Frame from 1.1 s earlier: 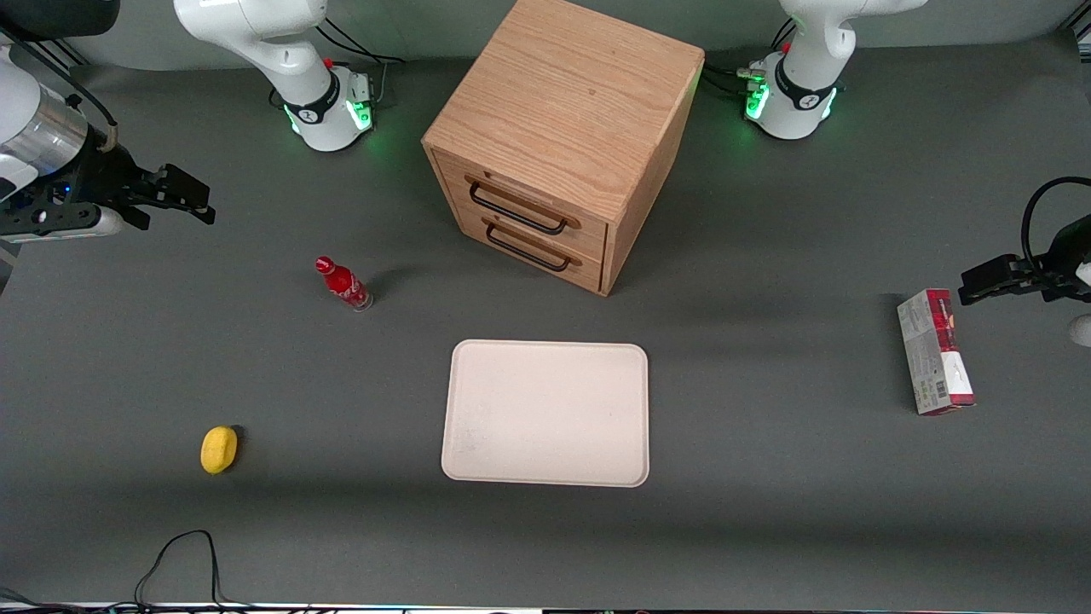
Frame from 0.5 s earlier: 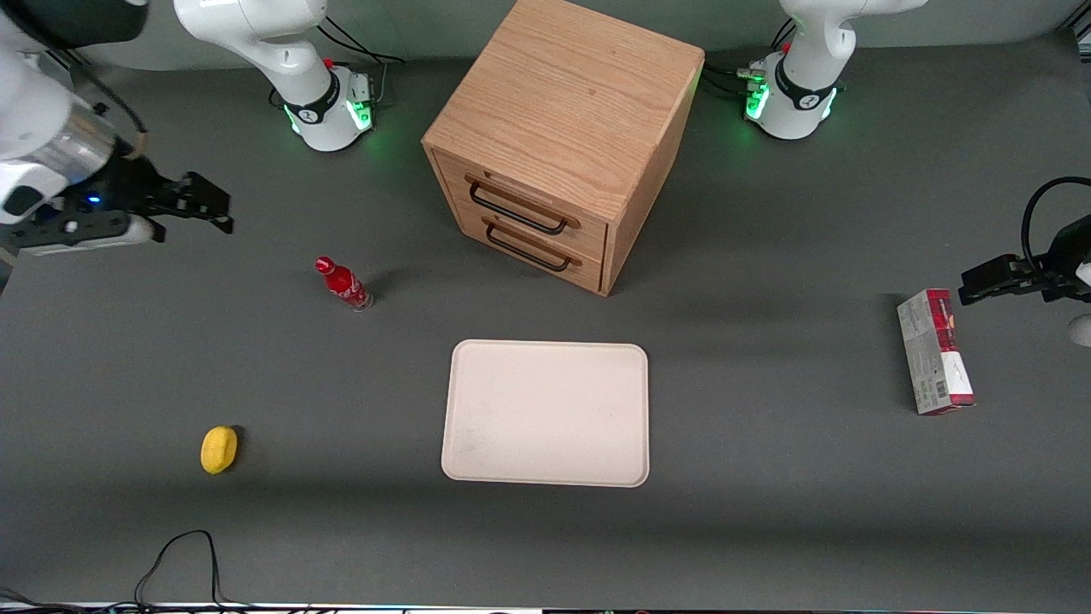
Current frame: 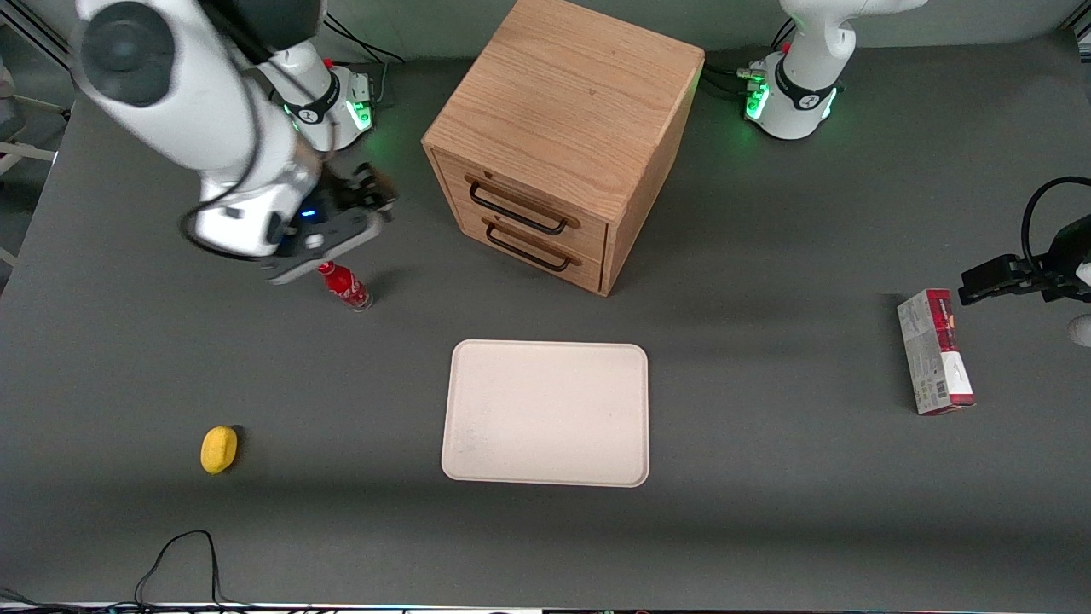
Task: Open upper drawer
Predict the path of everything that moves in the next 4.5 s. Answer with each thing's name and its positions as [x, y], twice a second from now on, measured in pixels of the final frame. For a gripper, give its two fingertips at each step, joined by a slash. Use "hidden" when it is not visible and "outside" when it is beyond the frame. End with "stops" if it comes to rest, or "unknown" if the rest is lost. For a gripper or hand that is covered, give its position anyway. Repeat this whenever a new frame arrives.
upper wooden drawer with black handle: [554, 143] [554, 143] [554, 143] [554, 143] [548, 154] [523, 198] [498, 242] [484, 266] stops
left gripper: [390, 208]/[385, 184] [514, 132]/[483, 118] [522, 162]/[495, 150] [531, 192]/[507, 181] [527, 225]/[507, 215] [489, 263]/[470, 254] [451, 302]/[432, 293] [397, 307]/[380, 295] [322, 267]/[311, 249] [248, 228]/[241, 203]

